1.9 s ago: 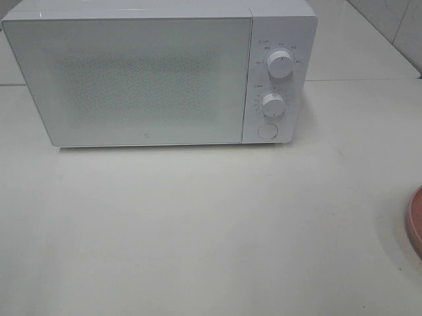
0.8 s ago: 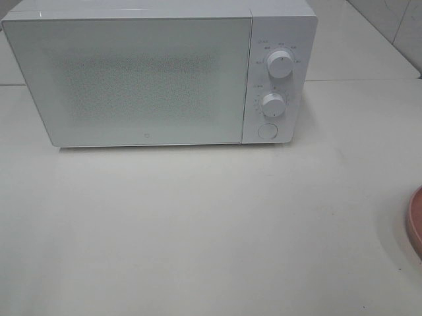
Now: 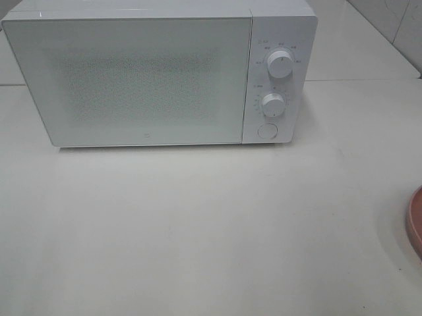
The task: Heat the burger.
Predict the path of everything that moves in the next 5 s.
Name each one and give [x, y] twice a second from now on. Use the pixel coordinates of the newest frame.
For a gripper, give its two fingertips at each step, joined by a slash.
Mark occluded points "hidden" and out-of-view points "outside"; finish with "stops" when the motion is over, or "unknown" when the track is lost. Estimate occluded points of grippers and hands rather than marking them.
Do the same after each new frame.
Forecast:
black robot gripper: outside outside outside outside [372, 87]/[377, 79] [329, 114]/[334, 107] [297, 134]/[302, 126] [289, 132]/[295, 125] [305, 137]/[309, 139] [301, 153]/[303, 158] [277, 152]/[279, 158]

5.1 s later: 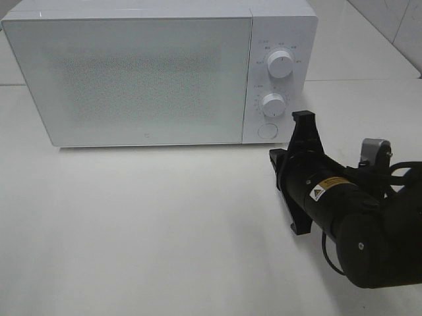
white microwave door: [135, 82] [135, 82] [135, 82] [135, 82] [135, 82] [135, 82] [135, 82] [126, 98] [101, 131] [69, 148] [37, 164]
black robot gripper: [271, 151]/[273, 157] [271, 143]/[272, 148] [274, 132]/[276, 137] [266, 130]/[268, 135] [266, 129]/[267, 134] [265, 128]/[266, 133] [263, 127]/[264, 132] [263, 127]/[264, 132] [258, 127]/[260, 132] [248, 126]/[250, 130] [237, 124]/[241, 128]

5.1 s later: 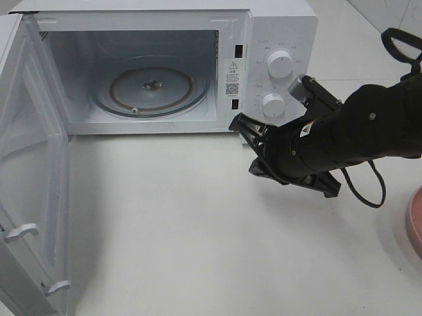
black robot gripper: [235, 124]/[239, 128] [300, 232]/[306, 234] [359, 236]/[366, 235] [394, 212]/[406, 207] [405, 224]/[421, 213] [403, 242]/[421, 227] [398, 247]/[421, 231] [393, 254]/[421, 237] [392, 259]/[421, 243] [410, 255]/[421, 247] [415, 253]/[421, 247]

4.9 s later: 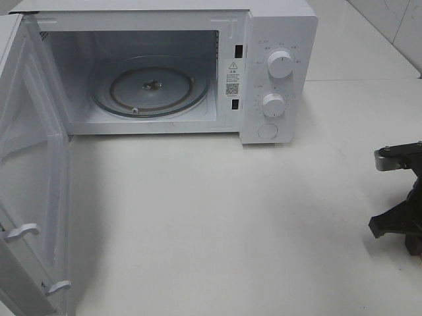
pink plate: hidden hidden hidden hidden hidden hidden [420, 211] [418, 203] [413, 189] [393, 178] [361, 169]
burger: hidden hidden hidden hidden hidden hidden hidden hidden [416, 165] [398, 147] [361, 138]
black robot gripper: [413, 253]/[421, 248] [421, 249]/[421, 244] [421, 251]/[421, 246] [421, 242]/[421, 237] [421, 240]/[421, 234] [421, 242]/[421, 234] [421, 243]/[421, 234] [421, 244]/[421, 233] [420, 232]/[421, 220] [402, 216]/[405, 204] [376, 203]/[378, 191]

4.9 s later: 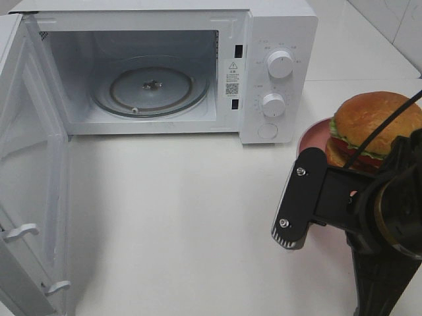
pink plate: [371, 168] [320, 172] [286, 171] [247, 189] [230, 173] [206, 155] [175, 128] [158, 120] [151, 101] [151, 104] [150, 88]
burger: [375, 137] [309, 141] [266, 142] [223, 161] [212, 144] [196, 123] [168, 97] [152, 93] [146, 75] [144, 76] [140, 60]
black robot gripper: [382, 202]/[384, 190] [350, 204]/[351, 192] [324, 203]/[324, 191] [294, 217]/[295, 205] [275, 197]/[276, 185] [249, 174]/[250, 164] [214, 147]/[215, 137] [190, 139]/[191, 129] [178, 120]/[179, 111] [171, 122]/[171, 114] [161, 106]/[162, 98]

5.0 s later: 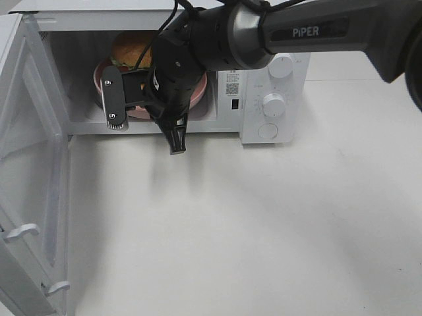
black robot gripper: [161, 106]/[162, 98] [162, 103]/[163, 95] [163, 102]/[163, 90] [161, 112]/[162, 77] [170, 125]/[167, 69] [189, 136]/[186, 69] [215, 147]/[220, 78] [255, 157]/[271, 88] [309, 173]/[337, 105] [381, 187]/[408, 122] outside

